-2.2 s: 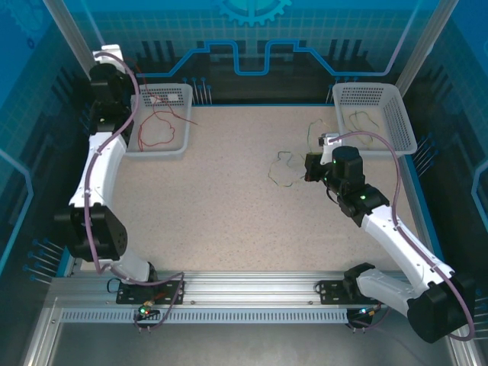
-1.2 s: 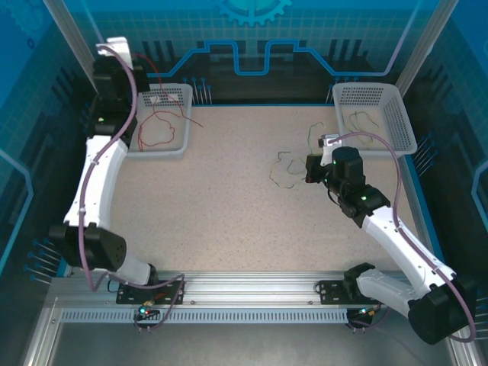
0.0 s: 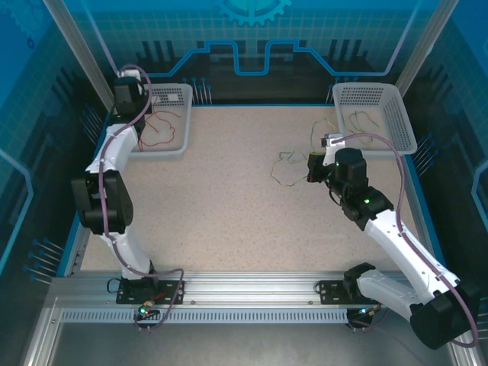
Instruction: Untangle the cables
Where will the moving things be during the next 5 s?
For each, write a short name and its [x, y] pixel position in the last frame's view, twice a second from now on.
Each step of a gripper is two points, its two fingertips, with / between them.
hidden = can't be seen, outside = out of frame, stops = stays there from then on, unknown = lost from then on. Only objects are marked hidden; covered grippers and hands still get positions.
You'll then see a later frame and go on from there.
red cable: [141, 108] [156, 116] [156, 116] [158, 116] [160, 117] stops
yellow-green cable: [302, 154] [302, 155] [302, 156] [302, 156] [300, 156] [293, 158] [283, 159] [265, 159] [262, 154] stops
robot's left gripper: [133, 96]/[134, 96] [161, 129]/[162, 129] [165, 140]/[165, 139] [155, 135]/[155, 135] [157, 132]/[167, 132] [145, 114]/[161, 112] [218, 165]/[235, 176] [247, 168]/[260, 196] [249, 159]/[265, 187] [246, 153]/[265, 178] [249, 159]/[263, 180]
robot's right gripper: [312, 155]/[312, 155] [312, 155]/[312, 155] [312, 156]/[312, 156] [312, 156]/[312, 156] [312, 157]/[312, 157] [312, 157]/[313, 157] [289, 151]/[289, 151] [277, 153]/[277, 153] [268, 155]/[269, 155] [264, 155]/[265, 155] [270, 152]/[270, 151]

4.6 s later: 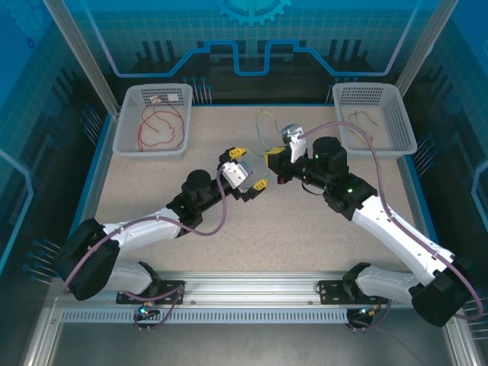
yellow-green cable: [261, 151] [263, 151] [265, 152] [265, 155] [265, 159] [264, 163] [262, 168] [261, 174] [259, 182] [259, 188] [261, 183]
robot's left gripper: [245, 153]/[264, 177] [249, 159]/[262, 180] [248, 156]/[262, 177] [244, 151]/[259, 172] [254, 163]/[255, 164] [252, 165]/[253, 167] [253, 167]/[254, 168] [252, 172]/[253, 173] [253, 169]/[254, 170] [252, 156]/[253, 157] [252, 153]/[253, 154]
robot's right gripper: [266, 154]/[266, 153] [270, 152]/[270, 151] [270, 152]/[270, 152] [262, 157]/[262, 157] [263, 154]/[263, 154] [280, 156]/[297, 147] [246, 202]/[254, 176] [256, 179]/[266, 156] [268, 164]/[269, 162] [261, 166]/[267, 160] [248, 181]/[261, 162]

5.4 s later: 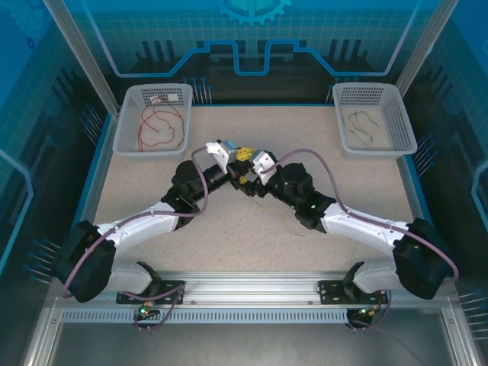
yellow-green cable: [260, 182] [254, 175] [285, 175] [361, 127] [363, 121] [361, 122] stops
robot's left gripper: [254, 152]/[255, 153] [246, 146]/[249, 148] [225, 143]/[247, 165] [225, 161]/[246, 186] [224, 170]/[244, 195] [219, 171]/[240, 197] [219, 171]/[240, 197] [209, 166]/[234, 186] [151, 161]/[180, 158] [149, 176]/[177, 173] [160, 177]/[187, 179]
robot's right gripper: [238, 175]/[254, 157] [237, 163]/[238, 161] [275, 151]/[277, 151] [353, 96]/[355, 95] [363, 84]/[365, 84] [364, 103]/[365, 103] [356, 102]/[378, 102] [369, 87]/[399, 88] [315, 141]/[346, 136] [319, 176]/[347, 173] [315, 180]/[341, 175]

